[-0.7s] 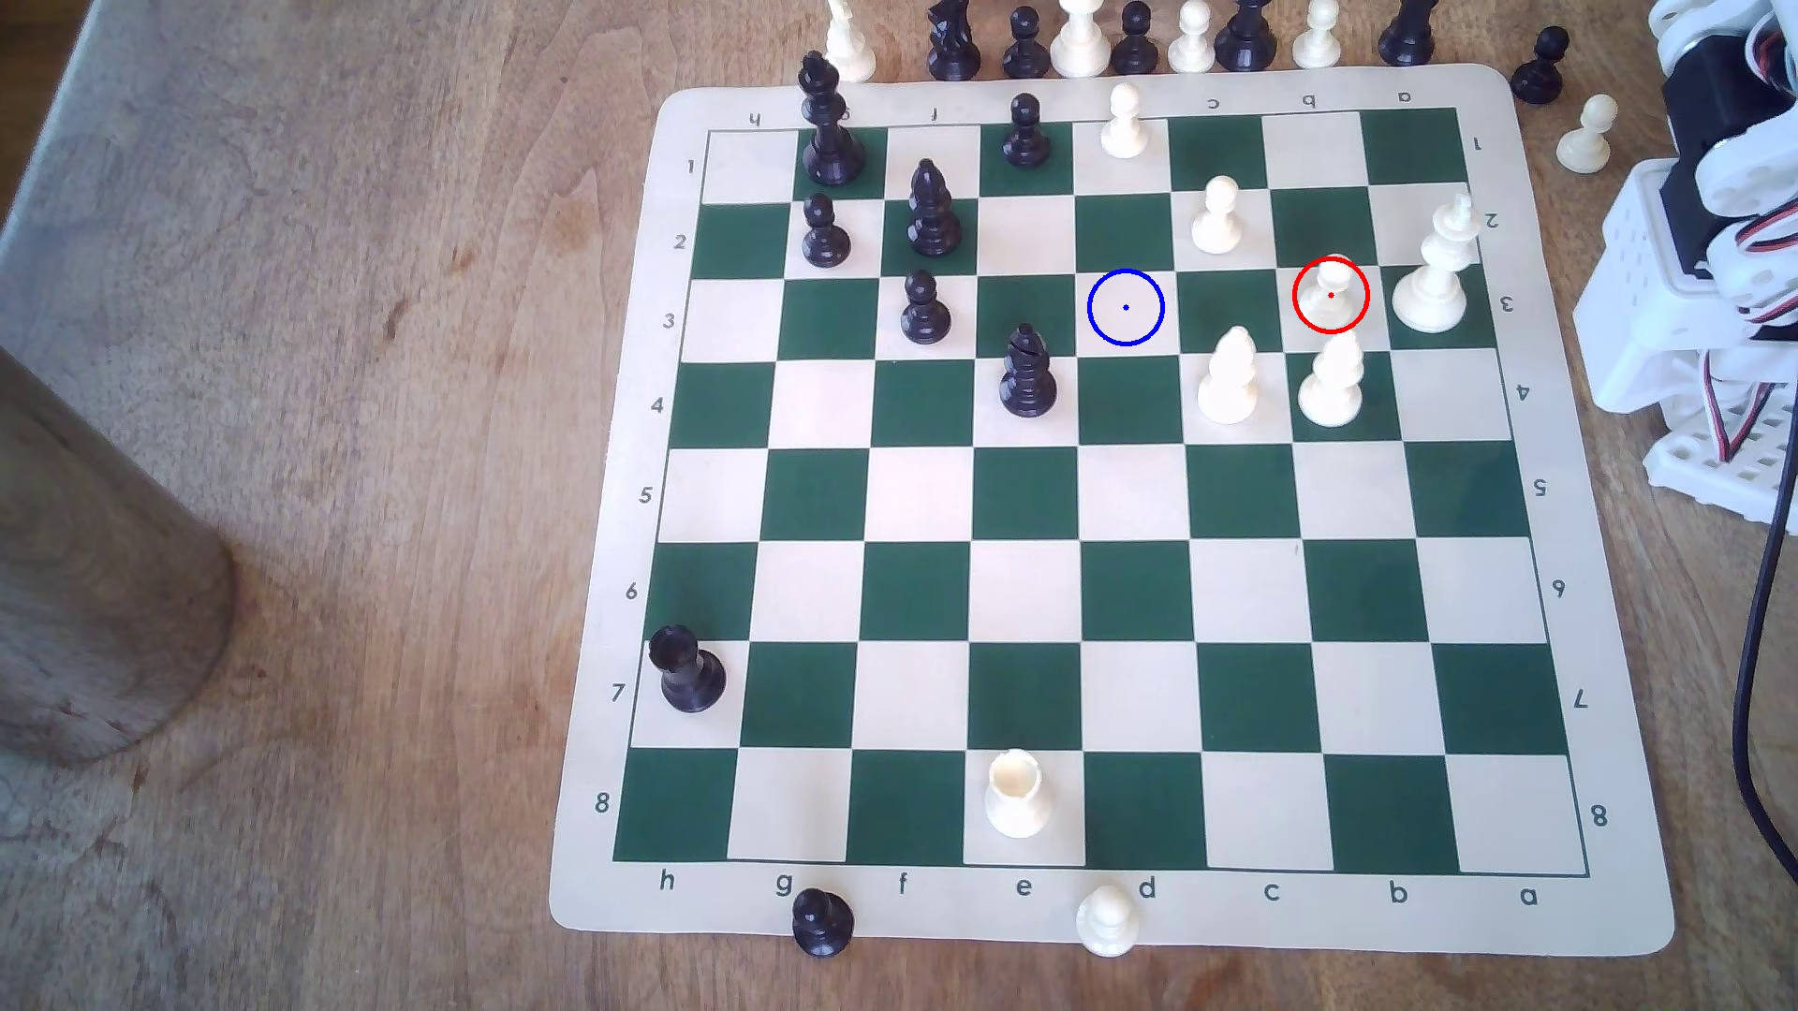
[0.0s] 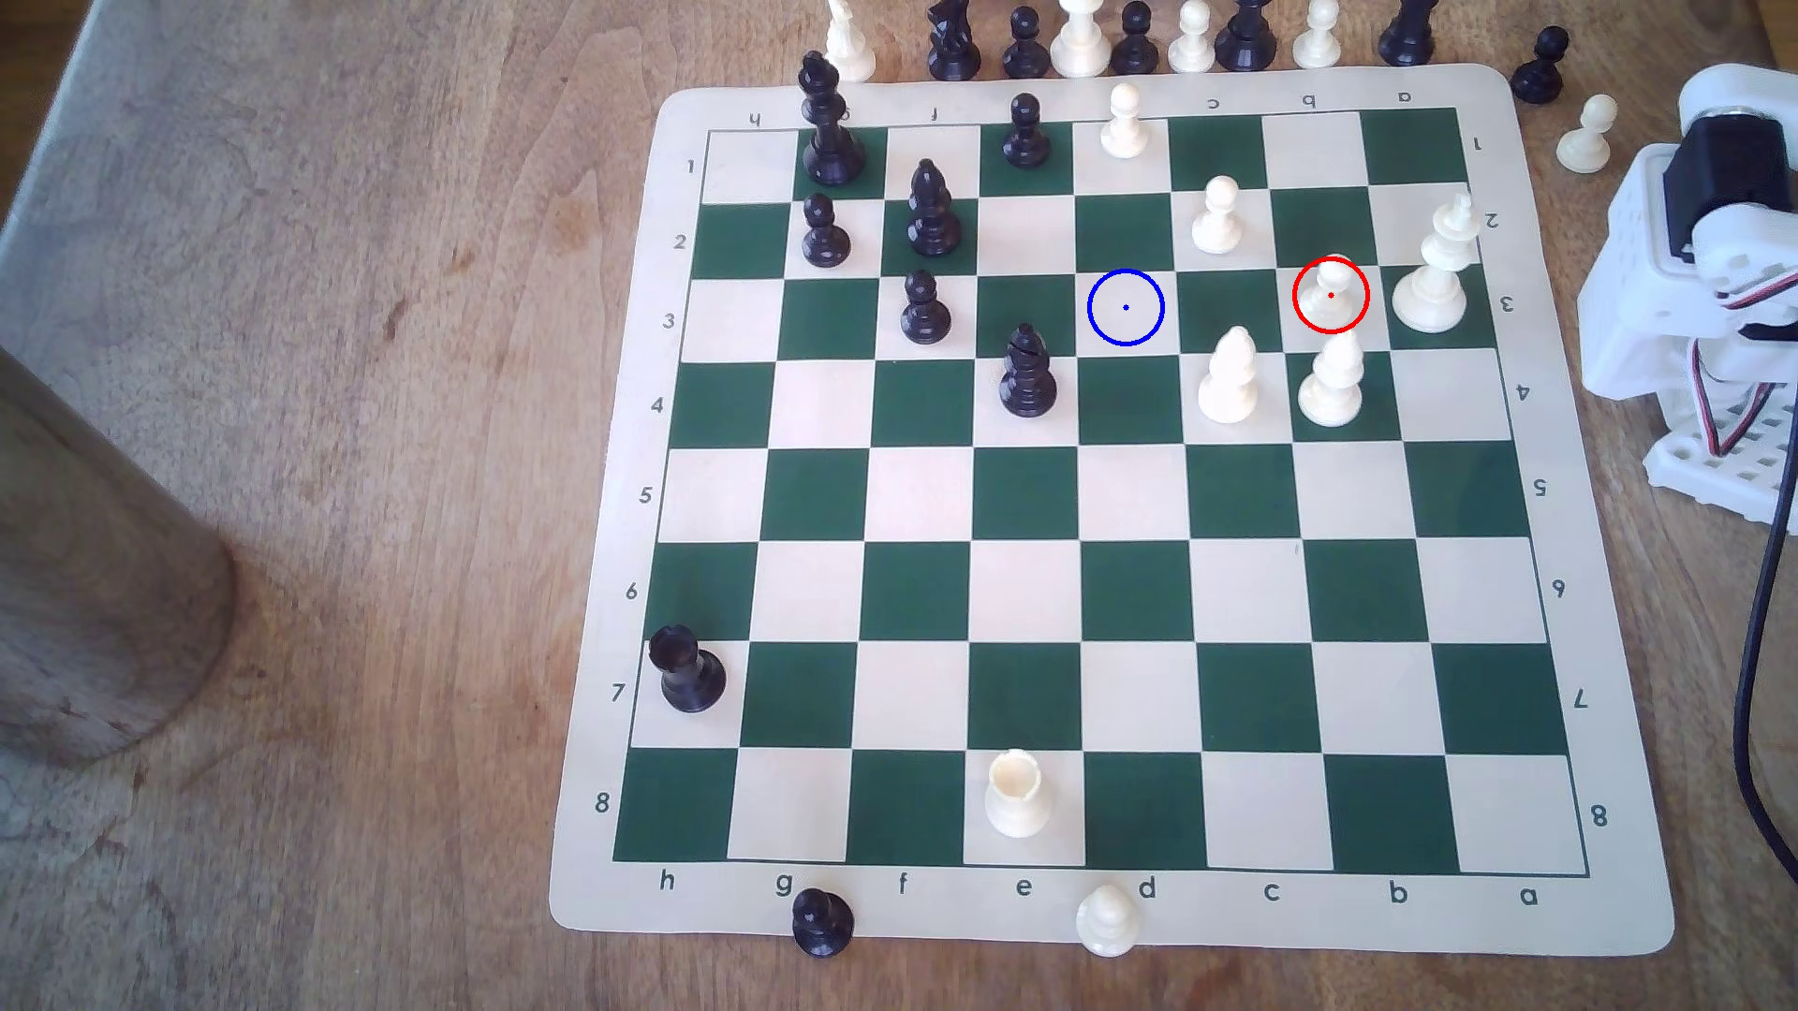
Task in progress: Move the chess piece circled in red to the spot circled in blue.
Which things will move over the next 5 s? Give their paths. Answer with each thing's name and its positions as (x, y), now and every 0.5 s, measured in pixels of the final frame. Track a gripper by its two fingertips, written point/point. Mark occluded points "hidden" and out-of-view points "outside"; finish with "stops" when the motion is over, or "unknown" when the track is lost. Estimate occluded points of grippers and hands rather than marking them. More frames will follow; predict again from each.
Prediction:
white pawn: (1332, 289) (1332, 289) (1332, 289) (1332, 289) (1332, 289) (1332, 289) (1332, 289) (1334, 289) (1340, 289) (1228, 216) (1177, 258)
gripper: outside outside (1362, 112)/(1370, 94) (1359, 206)/(1381, 162) (1348, 243)/(1364, 211) (1343, 264)/(1360, 233) (1328, 293)/(1342, 265) (1333, 311)/(1339, 298) (1353, 306)/(1358, 294) (1251, 224)/(1256, 211) (1156, 297)/(1161, 284)

